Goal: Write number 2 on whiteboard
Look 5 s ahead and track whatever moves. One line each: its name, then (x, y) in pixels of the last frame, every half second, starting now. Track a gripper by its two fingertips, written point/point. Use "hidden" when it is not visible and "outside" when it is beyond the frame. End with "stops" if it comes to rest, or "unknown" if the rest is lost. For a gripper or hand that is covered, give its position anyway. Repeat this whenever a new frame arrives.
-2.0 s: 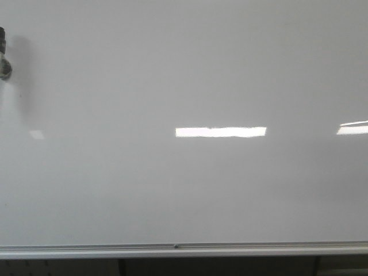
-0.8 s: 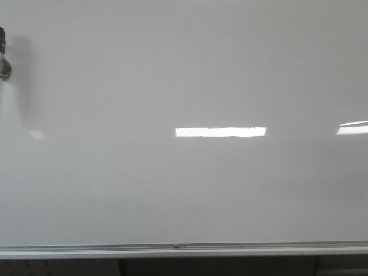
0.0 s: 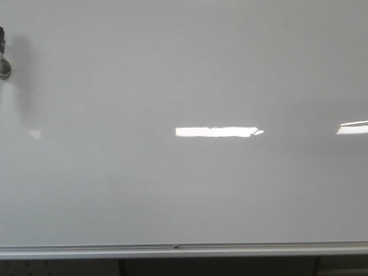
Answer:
black and white marker with taped magnet: (1, 64) (1, 64) (1, 64) (1, 64) (1, 64) (1, 64) (1, 64) (1, 62) (4, 31) (81, 20) (129, 22)
left gripper: outside outside outside outside outside outside (26, 59)/(10, 97) (19, 57)/(4, 79) (6, 64)/(0, 56) (77, 72)/(67, 50) (119, 84)/(104, 58)
right gripper: outside outside outside outside outside outside outside outside outside (332, 28)/(361, 36) (296, 25)/(303, 22)

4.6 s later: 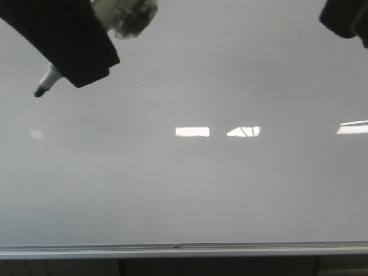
black and white marker with taped magnet: (104, 17) (139, 24) (166, 29) (164, 30) (292, 12) (349, 21) (353, 19) (340, 14) (337, 54) (334, 94) (355, 93)
left gripper: (99, 74)/(86, 49) (127, 88)/(111, 62) (149, 100)/(130, 73) (144, 107)/(126, 78) outside outside outside outside outside outside outside
right gripper: (332, 28)/(361, 36) (282, 24)/(281, 18) (241, 22)/(215, 3) (237, 21)/(212, 3) outside outside outside (349, 18)/(353, 30) (336, 58)/(345, 71) (324, 99)/(338, 113) (344, 101)/(357, 115)

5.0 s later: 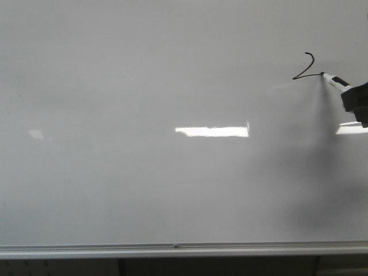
black and white marker with taped magnet: (356, 93) (348, 82) (340, 74) (332, 74) (324, 74) (168, 42) (45, 1) hidden hidden (13, 48) (12, 48)
left gripper: outside outside (161, 43)/(127, 37) (239, 74)/(203, 67) (315, 105)/(277, 96) (145, 59)/(124, 52) (23, 5)/(5, 3) outside outside (25, 51)/(18, 66) outside

